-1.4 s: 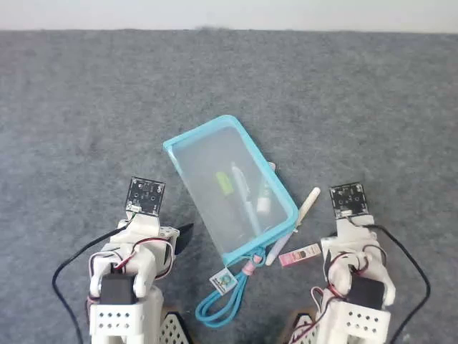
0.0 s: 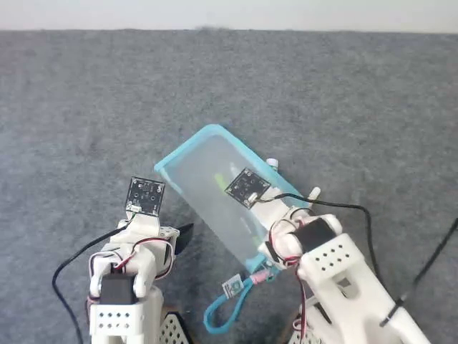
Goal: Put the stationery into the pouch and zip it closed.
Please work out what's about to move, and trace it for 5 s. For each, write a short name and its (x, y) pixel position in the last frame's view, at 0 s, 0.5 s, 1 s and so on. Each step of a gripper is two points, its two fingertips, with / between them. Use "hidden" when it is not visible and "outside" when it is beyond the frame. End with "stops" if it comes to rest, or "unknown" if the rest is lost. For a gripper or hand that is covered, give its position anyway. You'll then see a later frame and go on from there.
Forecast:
blue mesh zipper pouch: (229, 195) (229, 195) (217, 185) (205, 173) (203, 171) (203, 171) (200, 172) (197, 168) (198, 160) (196, 163) (200, 161)
left gripper: (148, 215)/(193, 224) (148, 215)/(193, 224) (148, 215)/(193, 224) (148, 215)/(193, 224) (148, 215)/(193, 224) (148, 215)/(193, 224) (148, 215)/(193, 224) (148, 215)/(193, 224) (151, 215)/(196, 225) (157, 216)/(203, 227) (139, 194)/(190, 201)
right gripper: (268, 233)/(294, 214) (273, 231)/(286, 221) (266, 216)/(274, 210) (259, 192)/(268, 188) (246, 218)/(266, 203) (244, 243)/(259, 230) (249, 243)/(256, 237) (251, 223)/(258, 217) (250, 204)/(257, 198) (245, 209)/(253, 202) (252, 204)/(259, 197)

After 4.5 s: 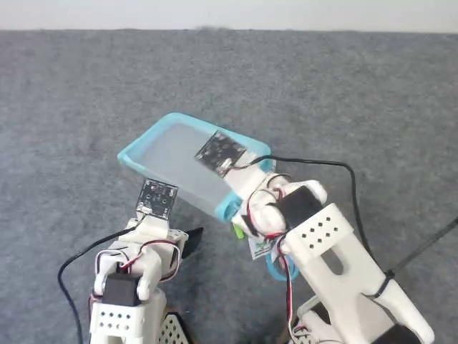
blue mesh zipper pouch: (196, 163) (200, 161) (204, 158) (208, 158) (195, 151) (192, 152) (187, 157) (182, 148) (177, 145) (199, 149) (227, 153)
left gripper: (157, 216)/(203, 227) (139, 194)/(190, 201) (120, 172)/(177, 174) (135, 179)/(186, 183) (136, 179)/(197, 188) (158, 188)/(220, 204) (157, 187)/(219, 202) (147, 176)/(209, 188) (140, 176)/(202, 185) (140, 177)/(199, 186) (140, 177)/(196, 188)
right gripper: (245, 209)/(253, 202) (252, 204)/(259, 197) (258, 199)/(266, 192) (264, 196)/(271, 190) (258, 181)/(266, 176) (242, 185)/(249, 179) (233, 195)/(241, 189) (237, 197)/(244, 191) (251, 200)/(258, 194) (251, 204)/(257, 197) (235, 218)/(241, 211)

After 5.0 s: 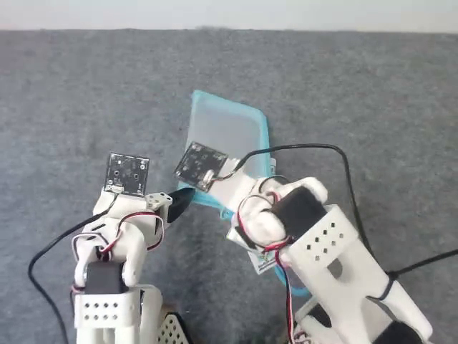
blue mesh zipper pouch: (227, 153) (260, 186) (215, 159) (203, 154) (193, 145) (185, 145) stops
small pink rectangular case: hidden hidden hidden hidden (300, 255) (300, 255) hidden hidden hidden (330, 191) hidden
left gripper: (140, 177)/(196, 188) (154, 176)/(188, 182) (143, 173)/(152, 173) (139, 173)/(146, 173) (137, 173)/(144, 172) (131, 173)/(137, 173) stops
right gripper: (235, 218)/(241, 211) (252, 234)/(257, 226) (247, 222)/(252, 214) (256, 218)/(267, 203) (286, 206)/(305, 195) (292, 225)/(312, 214) (289, 245)/(304, 232) (288, 260)/(297, 247) (305, 226)/(313, 219) (320, 197)/(332, 193) (323, 192)/(336, 189)

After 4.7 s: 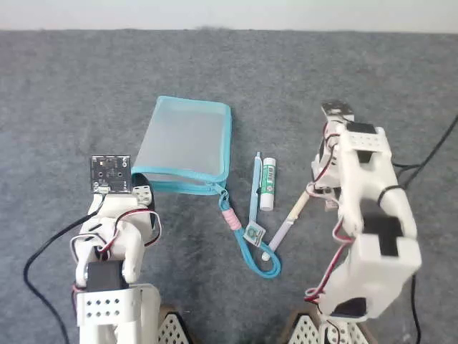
blue mesh zipper pouch: (185, 145) (185, 145) (185, 145) (185, 145) (185, 145) (186, 144) (191, 139) (189, 137) (185, 136) stops
small pink rectangular case: (330, 191) hidden hidden hidden (303, 184) (230, 196) hidden hidden hidden hidden hidden
cream and lavender pen: (289, 222) (289, 222) (289, 222) (289, 222) (289, 222) (289, 222) (289, 222) (287, 218) (284, 214) stops
left gripper: (131, 173)/(137, 173) (131, 173)/(137, 173) (131, 173)/(137, 173) (131, 173)/(137, 173) (131, 173)/(137, 173) (134, 173)/(141, 173) (148, 172)/(155, 172) (157, 172)/(163, 173) (162, 172)/(168, 173) (165, 173)/(171, 174) (169, 175)/(176, 177)
right gripper: (323, 191)/(336, 188) (323, 192)/(336, 189) (323, 193)/(336, 189) (323, 193)/(336, 189) (300, 190)/(311, 184) (223, 199)/(232, 189) (209, 183)/(218, 174) (210, 172)/(219, 163) (210, 162)/(219, 154) (208, 158)/(217, 150) (214, 161)/(224, 153)

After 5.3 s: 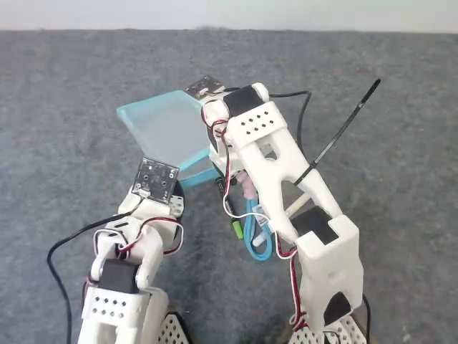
blue mesh zipper pouch: (180, 136) (173, 134) (173, 134) (193, 140) (193, 140) (194, 140) (195, 140) (197, 142) (192, 140) stops
small pink rectangular case: hidden hidden hidden (228, 181) (228, 181) (226, 181) (214, 171) (205, 128) (203, 115) stops
left gripper: (170, 176)/(176, 177) (166, 174)/(172, 176) (166, 174)/(172, 176) (168, 176)/(175, 178) (168, 176)/(175, 178) (168, 176)/(175, 178) (169, 176)/(175, 178) (169, 178)/(176, 180) (157, 178)/(164, 180) stops
right gripper: (222, 166)/(233, 158) (208, 157)/(219, 150) (209, 150)/(228, 138) (209, 143)/(229, 131) (240, 162)/(257, 151) (248, 190)/(259, 182) (228, 184)/(237, 177) (237, 177)/(248, 169) (283, 207)/(299, 199) (279, 211)/(297, 203) (276, 214)/(295, 208)

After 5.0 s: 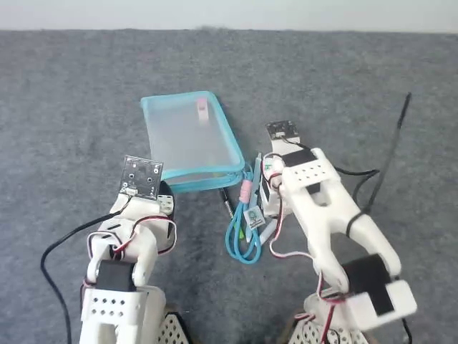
cream and lavender pen: (286, 214) (301, 205) (308, 188) (297, 179) (296, 180) (297, 183) (236, 192) (231, 184) (226, 176) (218, 164) (195, 140)
right gripper: (276, 214)/(295, 208) (293, 198)/(306, 194) (303, 177)/(315, 174) (297, 178)/(315, 173) (298, 201)/(308, 198) (300, 202)/(309, 198) (247, 209)/(253, 201) (241, 199)/(247, 192) (235, 190)/(242, 182) (226, 176)/(235, 168) (204, 148)/(223, 135)

